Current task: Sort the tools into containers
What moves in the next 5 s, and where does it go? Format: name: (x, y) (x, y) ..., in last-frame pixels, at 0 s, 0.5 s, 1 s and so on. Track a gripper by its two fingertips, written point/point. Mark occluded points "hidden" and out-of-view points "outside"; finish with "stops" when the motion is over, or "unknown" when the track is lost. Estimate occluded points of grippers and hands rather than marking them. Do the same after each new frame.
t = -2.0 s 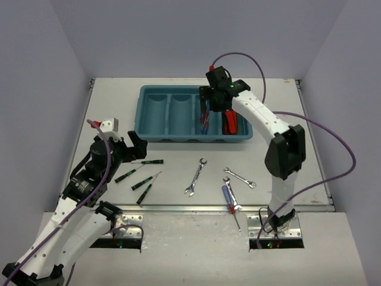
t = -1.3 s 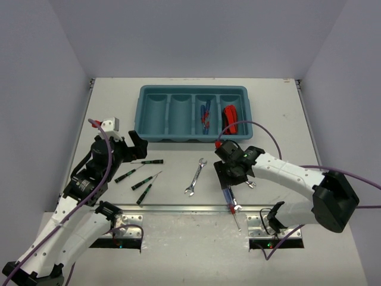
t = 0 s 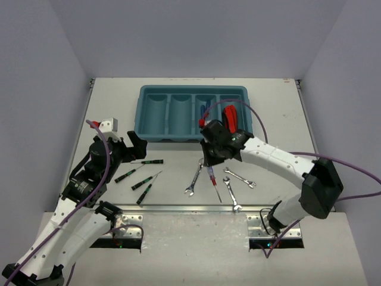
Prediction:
blue and red screwdriver: (213, 178) (212, 128) (207, 118) stops
robot's right gripper: (207, 165)/(209, 164) (203, 104)/(205, 104) (203, 95)/(218, 95) (212, 105)/(232, 105) (218, 162)/(238, 157) (219, 173)/(234, 169) (227, 188)/(235, 186) (231, 196)/(236, 195) (232, 196)/(233, 196) stops

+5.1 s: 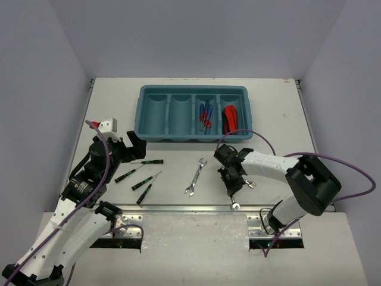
medium silver wrench: (230, 192) (226, 185) (214, 167) (188, 126) (182, 122) stops
small silver wrench: (240, 178) (240, 178) (240, 178) (240, 178) (240, 178) (240, 178) (240, 178) (240, 178) (240, 178) (237, 183) (219, 174)
robot's right gripper: (230, 194)/(231, 194) (225, 186)/(226, 186) (213, 167)/(214, 167) (188, 126)/(188, 126) (182, 108)/(185, 108) (188, 107)/(207, 103) (232, 178)/(248, 166) (231, 181)/(245, 169) (237, 180)/(239, 178) (235, 182)/(235, 182) (214, 172)/(214, 172)

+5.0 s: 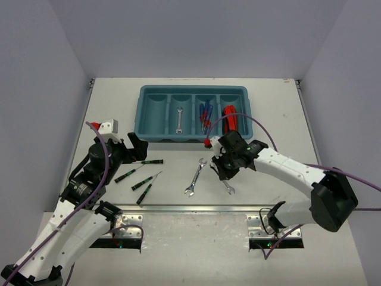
small silver wrench: (223, 178) (186, 130) (177, 108) (182, 112) stops
large silver wrench: (196, 178) (196, 178) (196, 178) (196, 178) (196, 178) (196, 178) (196, 178) (197, 178) (199, 179) (198, 177) (194, 162)
robot's right gripper: (221, 178)/(221, 178) (174, 119)/(174, 119) (173, 105)/(183, 104) (180, 112)/(200, 111) (187, 150)/(208, 152) (183, 166)/(200, 171) (196, 175)/(208, 180) (200, 178)/(201, 178) (201, 179)/(201, 179) (200, 176)/(200, 176) (194, 162)/(194, 162)

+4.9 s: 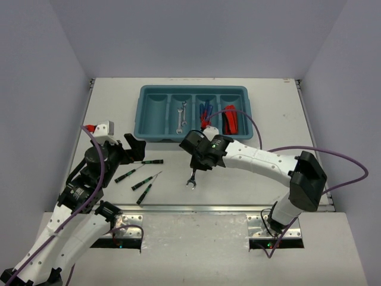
large silver wrench: (195, 169) (185, 123) (181, 120) stops
robot's left gripper: (124, 143)/(145, 142) (124, 143)/(145, 142) (124, 143)/(145, 142) (124, 144)/(146, 142) (122, 154)/(143, 144) (116, 178)/(124, 158) (120, 180)/(124, 163) (123, 181)/(126, 169) (126, 181)/(128, 172) (126, 180)/(127, 174) (126, 176)/(126, 175)
robot's right gripper: (196, 166)/(196, 166) (185, 122)/(185, 122) (178, 106)/(193, 107) (187, 109)/(207, 107) (215, 156)/(234, 152) (216, 150)/(235, 145) (218, 149)/(237, 145) stops

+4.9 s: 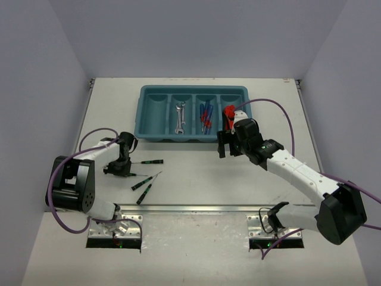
black and green precision screwdriver: (129, 175) (128, 171) hidden hidden (152, 117) (153, 117) (155, 118) stops
black and green precision screwdriver: (149, 162) (149, 162) (149, 162) (149, 163) (149, 163) (149, 163) (149, 163) (149, 163) (149, 164) (147, 163) (136, 150)
robot's left gripper: (126, 176)/(126, 175) (125, 173)/(125, 172) (122, 145)/(122, 144) (139, 88)/(140, 87) (147, 98)/(159, 99) (118, 103)/(134, 86) (135, 166)/(144, 147) (146, 170)/(152, 158) (150, 170)/(154, 163) (152, 165)/(152, 164) (139, 159)/(139, 158)

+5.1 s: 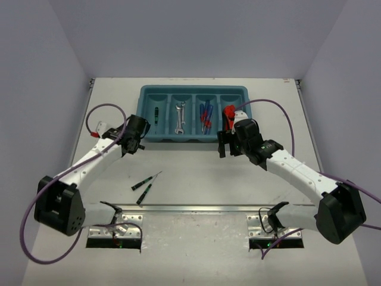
black and green precision screwdriver: (131, 144) hidden (158, 119) stops
robot's left gripper: (133, 145)/(133, 144) (149, 94)/(150, 94) (137, 100)/(158, 101) (140, 138)/(161, 144) (151, 154)/(169, 165) (146, 145)/(165, 156) (93, 131)/(114, 121) (81, 146)/(100, 131) (77, 148)/(96, 131) (80, 145)/(100, 130) (80, 145)/(100, 130)
robot's right gripper: (220, 149)/(239, 145) (220, 149)/(239, 145) (220, 149)/(239, 145) (218, 149)/(237, 144) (219, 152)/(237, 145) (218, 152)/(236, 145) (190, 168)/(205, 157) (140, 184)/(162, 182) (145, 190)/(165, 191) (140, 193)/(158, 193) (145, 189)/(161, 190)

